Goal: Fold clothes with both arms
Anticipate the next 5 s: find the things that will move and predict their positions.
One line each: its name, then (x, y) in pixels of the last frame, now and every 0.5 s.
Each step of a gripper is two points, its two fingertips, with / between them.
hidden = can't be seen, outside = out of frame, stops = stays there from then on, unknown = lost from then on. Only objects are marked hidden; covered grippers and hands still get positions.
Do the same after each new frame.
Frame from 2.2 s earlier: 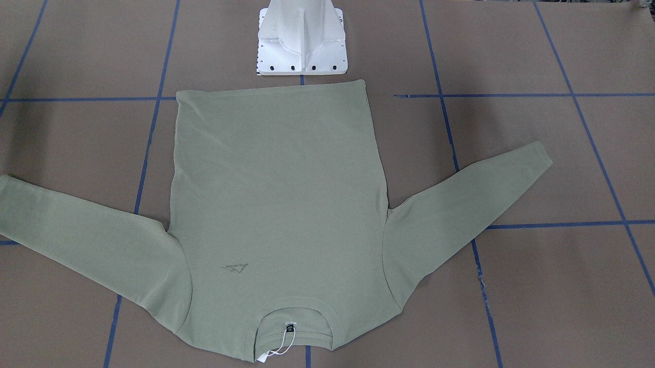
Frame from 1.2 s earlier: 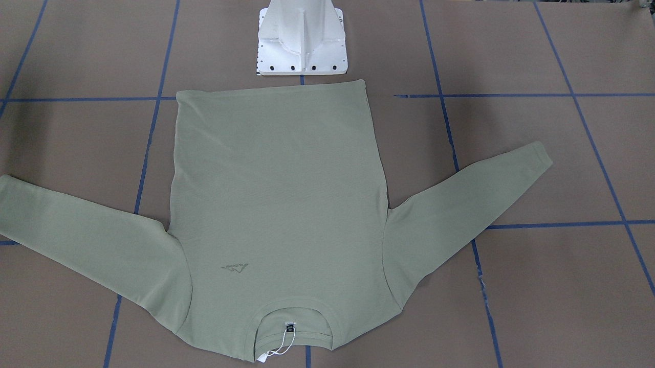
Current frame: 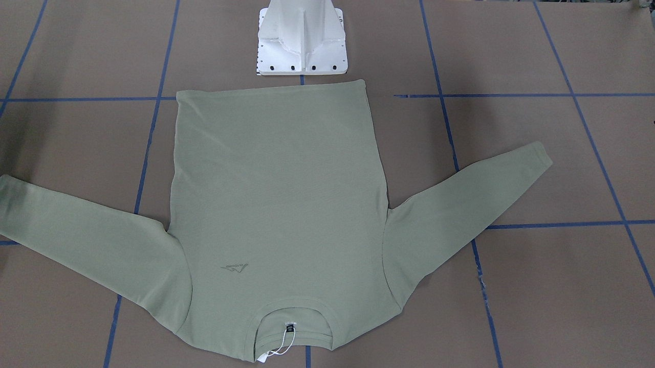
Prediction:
green long-sleeved shirt: (276, 222) (276, 222) (276, 222) (277, 222) (278, 222) (280, 222) (297, 221) (302, 220) stops
robot's left gripper: outside outside outside outside outside outside/(654, 127) outside/(652, 124) outside/(652, 124) outside/(652, 125) outside/(628, 134) (608, 153)/(580, 150)
robot's right gripper: outside outside outside outside outside (38, 192)/(37, 192) (234, 198)/(233, 198) (379, 203)/(378, 203) (422, 202)/(413, 201) (444, 188)/(402, 189) (342, 197)/(304, 196)

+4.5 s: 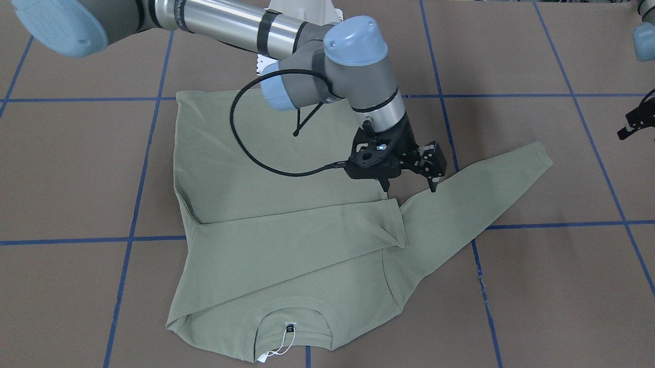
green long-sleeved shirt: (305, 220) (305, 220) (305, 220) (305, 220) (305, 220) (301, 220) (297, 220) (292, 220) (287, 220) stops
robot's left gripper: outside/(625, 135) (605, 153)/(577, 150) (571, 156)/(547, 155) (558, 162)/(539, 160) (552, 165)/(539, 165) (539, 161)/(539, 161) (497, 155)/(496, 155) (404, 169)/(403, 169) (232, 205)/(231, 205) (187, 213)/(178, 213) (209, 196)/(171, 193)
robot's right gripper: (441, 188)/(399, 189) (335, 197)/(297, 196) (264, 201)/(230, 198) (254, 201)/(221, 197) (253, 200)/(220, 196) (250, 199)/(218, 196) (202, 203)/(169, 201) (94, 216)/(58, 217) (22, 217)/outside (10, 214)/outside (35, 209)/outside

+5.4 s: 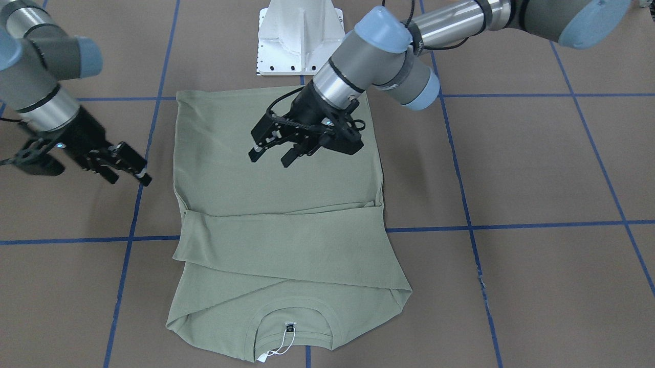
robot's left gripper: (274, 169)/(243, 163) (337, 142)/(312, 134) (350, 138)/(325, 130) (350, 137)/(326, 130) (349, 136)/(325, 129) (349, 137)/(325, 130) (362, 128)/(340, 127) (367, 93)/(347, 96) (371, 88)/(351, 92) (369, 87)/(352, 91) (362, 90)/(360, 91)
robot's right gripper: (133, 189)/(102, 188) (221, 124)/(192, 120) (215, 105)/(191, 98) (197, 104)/(175, 95) (191, 102)/(172, 94) (183, 98)/(182, 98) (191, 85)/(191, 85) stops

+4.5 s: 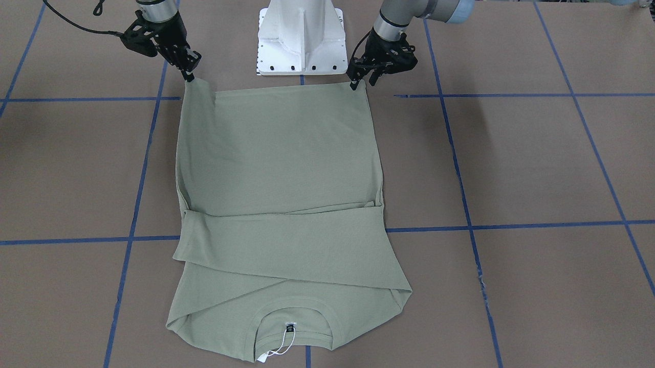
green long-sleeved shirt: (285, 220) (285, 218) (285, 216) (286, 207) (288, 191) (289, 188) (289, 211) (289, 225) stops
robot's left gripper: (369, 87)/(352, 91) (362, 90)/(360, 91) (362, 75)/(362, 75) (378, 53)/(377, 54) (380, 34)/(380, 34) (376, 79)/(376, 79) (386, 157)/(386, 157) (413, 213)/(413, 213) (412, 241)/(411, 241) (409, 256)/(408, 256) (414, 258)/(410, 259)
robot's right gripper: (190, 83)/(190, 83) (191, 83)/(190, 83) (196, 72)/(195, 71) (199, 44)/(199, 44) (192, 32)/(192, 31) (179, 74)/(179, 74) (180, 153)/(179, 152) (162, 219)/(160, 218) (167, 257)/(165, 257) (167, 263)/(166, 263) (169, 268)/(161, 265)

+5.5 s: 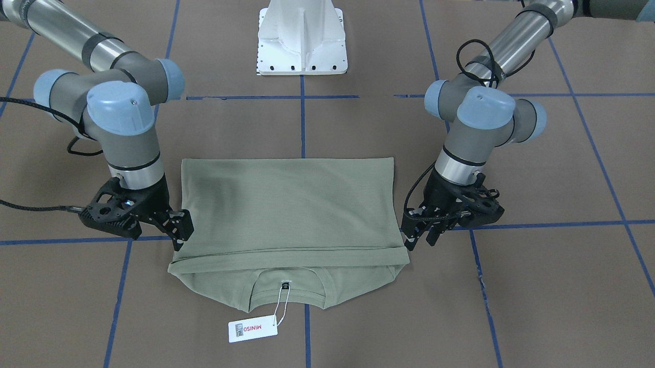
green long-sleeved shirt: (289, 229) (289, 229) (289, 229) (289, 229) (288, 228) (287, 227) (287, 225) (269, 190) (253, 156) (237, 122) (236, 120)
robot's left gripper: (428, 247)/(408, 252) (429, 230)/(409, 233) (431, 228)/(411, 231) (432, 229)/(412, 231) (433, 229)/(413, 232) (433, 229)/(413, 232) (432, 228)/(412, 231) (426, 214)/(407, 215) (411, 178)/(393, 177) (398, 161)/(380, 161) (387, 135)/(370, 137)
robot's right gripper: (177, 254)/(143, 245) (187, 185)/(156, 172) (204, 164)/(180, 148) (202, 167)/(182, 153) (199, 170)/(181, 158) (188, 167)/(183, 163) (185, 152)/(185, 151) (198, 98)/(197, 97) (195, 45)/(195, 45) (194, 18)/(193, 18) (206, 26)/(185, 18)

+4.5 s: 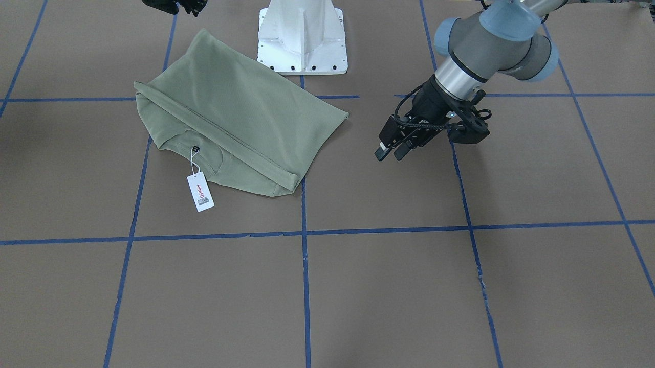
green long-sleeved shirt: (236, 120) (236, 120) (236, 120) (236, 120) (236, 120) (237, 120) (237, 120) (248, 135) (275, 173) (301, 210) (303, 213)
robot's left gripper: (396, 160)/(379, 160) (387, 134)/(370, 136) (384, 126)/(369, 131) (374, 116)/(359, 123) (356, 108)/(341, 114) (351, 113)/(337, 118) (347, 119)/(340, 121) (351, 148)/(350, 148) (372, 262)/(371, 263) (373, 298)/(366, 300) (395, 232)/(375, 234)
robot's right gripper: (194, 18)/(193, 17) (207, 29)/(184, 20) (206, 81)/(179, 74) (196, 119)/(165, 112) (192, 127)/(162, 119) (192, 130)/(161, 122) (193, 130)/(162, 122) (193, 129)/(162, 122) (192, 130)/(162, 122) (215, 129)/(184, 123) (247, 132)/(215, 127)

